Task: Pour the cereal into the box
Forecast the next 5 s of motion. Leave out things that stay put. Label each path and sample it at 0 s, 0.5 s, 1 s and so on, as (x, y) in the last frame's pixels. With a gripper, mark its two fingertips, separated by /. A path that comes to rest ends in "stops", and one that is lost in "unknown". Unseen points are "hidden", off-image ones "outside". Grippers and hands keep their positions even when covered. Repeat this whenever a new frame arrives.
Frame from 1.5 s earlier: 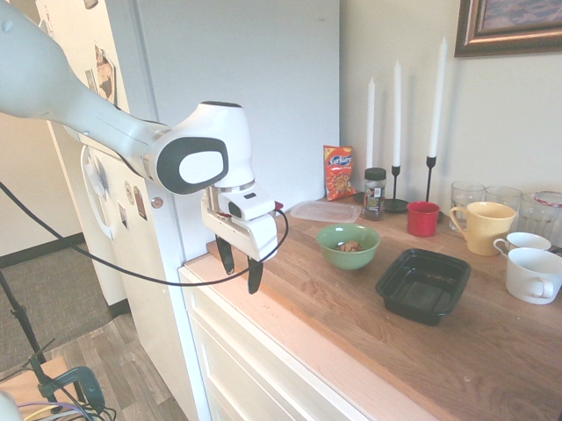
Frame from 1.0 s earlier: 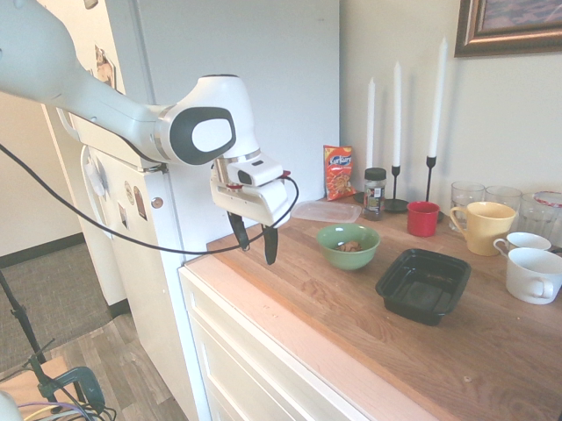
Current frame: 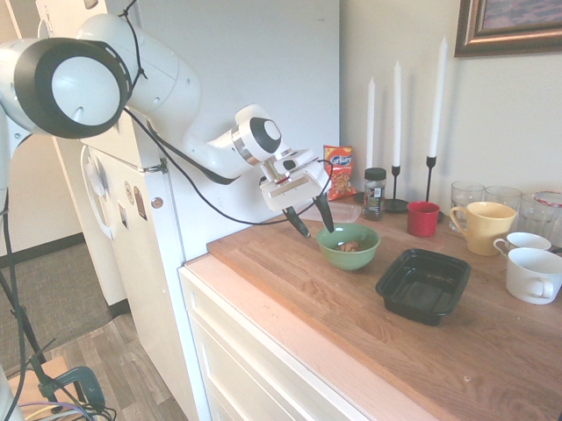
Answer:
green bowl: (349, 246) (349, 246) (349, 246) (351, 246) (353, 236) (355, 226) (369, 222) (387, 221) (394, 220) (387, 221) (387, 222)
brown cereal flakes: (349, 249) (349, 249) (349, 249) (351, 250) (353, 240) (355, 230) (368, 229) (383, 229) (390, 230) stops
robot gripper: (308, 236)/(332, 232) (317, 239)/(339, 237) (325, 243)/(346, 242) (333, 245)/(346, 246) (333, 236)/(343, 237) (333, 226)/(340, 229) (342, 218)/(349, 222) (355, 212)/(361, 217) (361, 207)/(367, 212) (359, 203)/(366, 208) (364, 198)/(371, 202)

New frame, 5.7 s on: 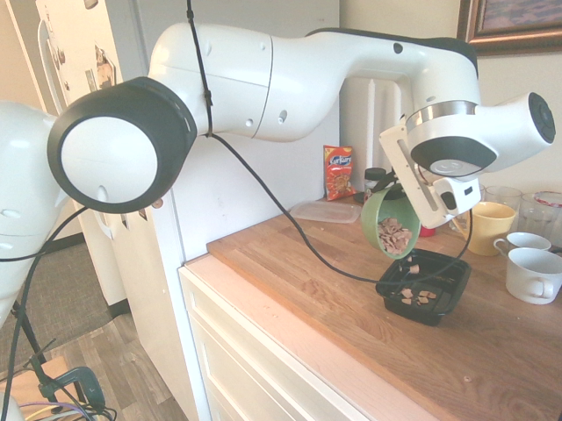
green bowl: (391, 223) (394, 219) (399, 225) (403, 224) (398, 218) (375, 196) (343, 206) (323, 213) (314, 226) (319, 231) (323, 236)
brown cereal flakes: (395, 239) (413, 279) (420, 294) stops
robot gripper: (373, 194)/(381, 199) (381, 189)/(390, 196) (389, 194)/(399, 203) (394, 192)/(403, 202) (386, 189)/(395, 198) (353, 177)/(360, 181) (318, 200)/(324, 204) (301, 213)/(309, 216) (294, 225)/(303, 229) (298, 229)/(308, 232) (302, 233)/(312, 235)

